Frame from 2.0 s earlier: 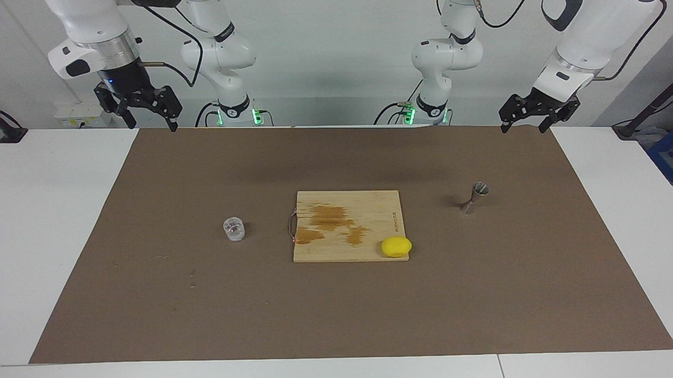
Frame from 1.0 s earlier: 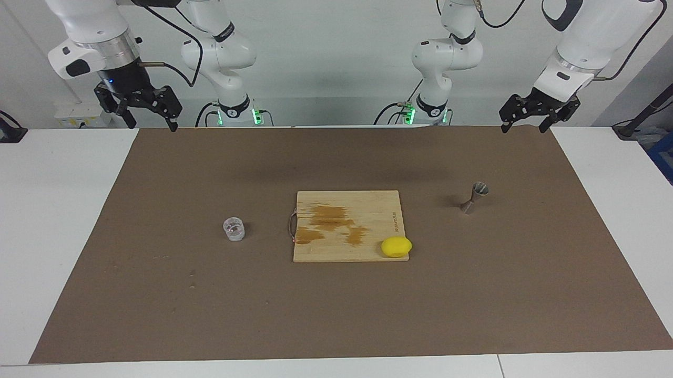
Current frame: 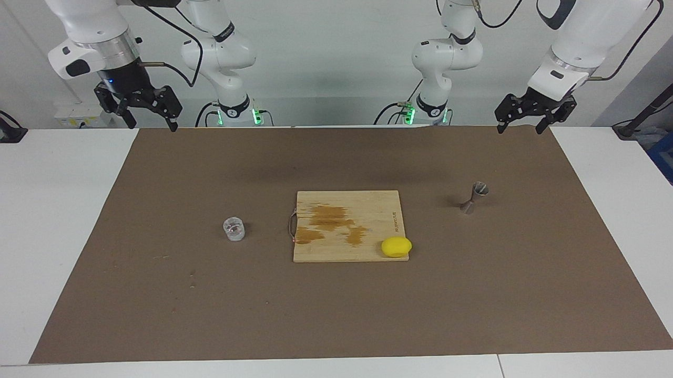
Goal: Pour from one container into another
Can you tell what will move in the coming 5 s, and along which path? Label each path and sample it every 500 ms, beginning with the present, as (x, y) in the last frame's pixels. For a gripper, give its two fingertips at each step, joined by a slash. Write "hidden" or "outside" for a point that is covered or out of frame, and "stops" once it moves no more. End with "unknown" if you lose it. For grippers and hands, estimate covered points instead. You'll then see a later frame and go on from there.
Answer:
robot's left gripper: (502, 130)/(538, 130) (505, 143)/(539, 141) (499, 166)/(528, 162) (495, 171)/(523, 166) (496, 174)/(522, 169) (504, 175)/(521, 170) (499, 181)/(510, 175) (505, 179)/(513, 179) (501, 172)/(506, 186) (499, 154)/(499, 181) (495, 159)/(497, 189)
robot's right gripper: (134, 126)/(173, 129) (134, 126)/(173, 129) (134, 126)/(173, 129) (133, 124)/(172, 127) (142, 133)/(171, 139) (187, 180)/(200, 195) (201, 199)/(197, 221) (211, 213)/(200, 238) (223, 210)/(213, 235) (230, 208)/(222, 234) (237, 209)/(231, 235)

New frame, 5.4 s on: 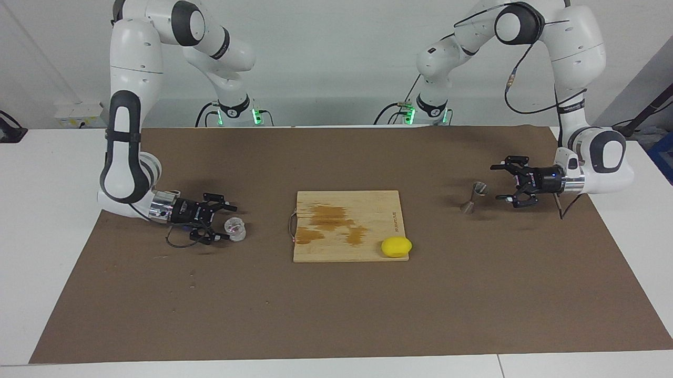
small clear glass: (234, 229) (234, 229) (234, 229) (234, 229) (235, 229) (236, 228) (238, 227) (240, 222) (248, 214) (263, 210) (274, 208)
metal jigger: (474, 198) (474, 198) (474, 198) (474, 198) (474, 198) (472, 198) (465, 200) (450, 199) (418, 200) (383, 205) (369, 207)
robot's left gripper: (492, 169)/(498, 196) (486, 176)/(494, 200) (478, 176)/(486, 199) (472, 175)/(480, 198) (472, 175)/(479, 198) (470, 181)/(475, 193) (466, 183)/(471, 195) (449, 182)/(453, 195) (414, 185)/(417, 199) (379, 190)/(382, 204) (352, 193)/(356, 208)
robot's right gripper: (237, 211)/(230, 237) (240, 215)/(235, 241) (243, 215)/(239, 241) (242, 215)/(238, 241) (241, 215)/(237, 241) (244, 221)/(241, 236) (245, 222)/(243, 236) (249, 217)/(246, 232) (258, 208)/(254, 223) (272, 205)/(269, 220) (279, 204)/(276, 219)

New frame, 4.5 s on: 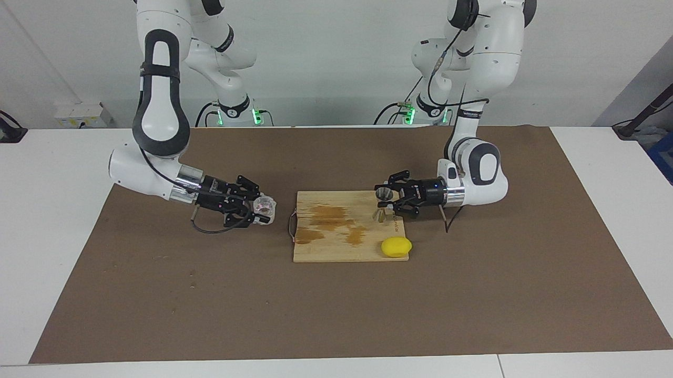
small clear glass: (264, 210) (275, 208) (286, 206) (294, 204) (304, 201) (319, 197) (329, 195) (335, 192) (338, 191) stops
metal jigger: (382, 205) (368, 207) (355, 209) stops
robot's left gripper: (377, 190)/(380, 205) (352, 193)/(355, 208) (342, 196)/(347, 211) (345, 199)/(350, 213) (347, 195)/(354, 217) (353, 195)/(364, 221) (372, 197)/(384, 223) (405, 192)/(416, 217) (444, 173)/(455, 198) (479, 158)/(491, 183) (510, 144)/(523, 169)
robot's right gripper: (272, 204)/(270, 220) (279, 203)/(277, 219) (294, 201)/(292, 216) (294, 200)/(293, 215) (310, 196)/(310, 210) (324, 194)/(324, 209) (334, 193)/(334, 207) (340, 192)/(340, 206) stops

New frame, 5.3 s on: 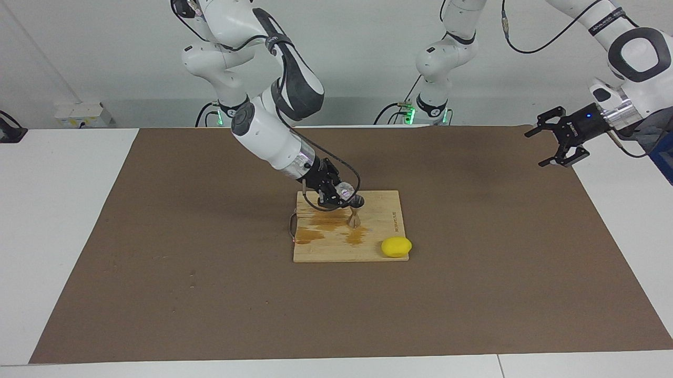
robot's left gripper: (528, 137)/(541, 164) (530, 139)/(551, 165) (515, 142)/(546, 157) (519, 139)/(553, 145) (531, 133)/(570, 136) (530, 134)/(569, 136) (528, 134)/(566, 136) (518, 144)/(553, 143) (520, 160)/(554, 158) (525, 161)/(559, 158) (526, 162)/(560, 159)

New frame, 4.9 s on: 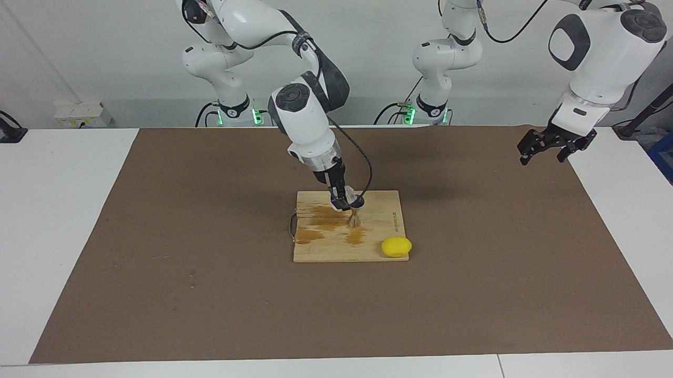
small clear glass: (351, 195) (352, 196) (342, 202) (305, 210) (245, 208) (211, 201) (206, 207) (219, 218) (234, 222) (238, 225) (239, 226)
robot's left gripper: (526, 162)/(560, 159) (526, 162)/(560, 159) (523, 153)/(557, 150) (534, 129)/(568, 125) stops
robot's right gripper: (344, 196)/(346, 209) (349, 195)/(350, 210) (344, 200)/(344, 215) (309, 206)/(307, 222) (252, 206)/(246, 222) (215, 193)/(208, 208) (215, 203)/(210, 217) (227, 214)/(221, 228) (248, 217)/(243, 232) stops

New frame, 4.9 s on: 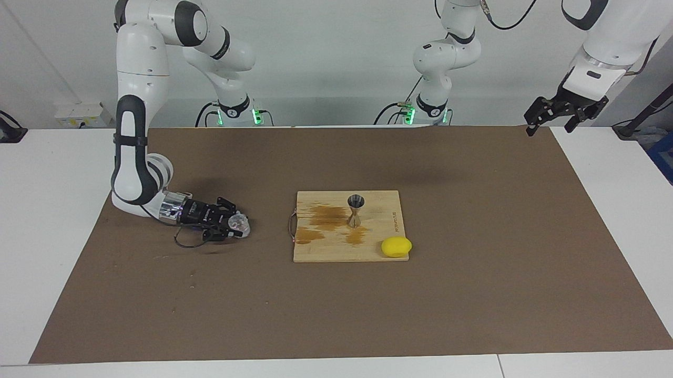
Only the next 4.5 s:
robot's right gripper: (247, 221)/(243, 234) (246, 216)/(239, 238) (238, 205)/(230, 229) (228, 193)/(227, 213) (201, 184)/(208, 200) (162, 181)/(184, 192) (139, 148)/(172, 156) (134, 133)/(169, 140) (132, 121)/(169, 127) (130, 121)/(167, 127)

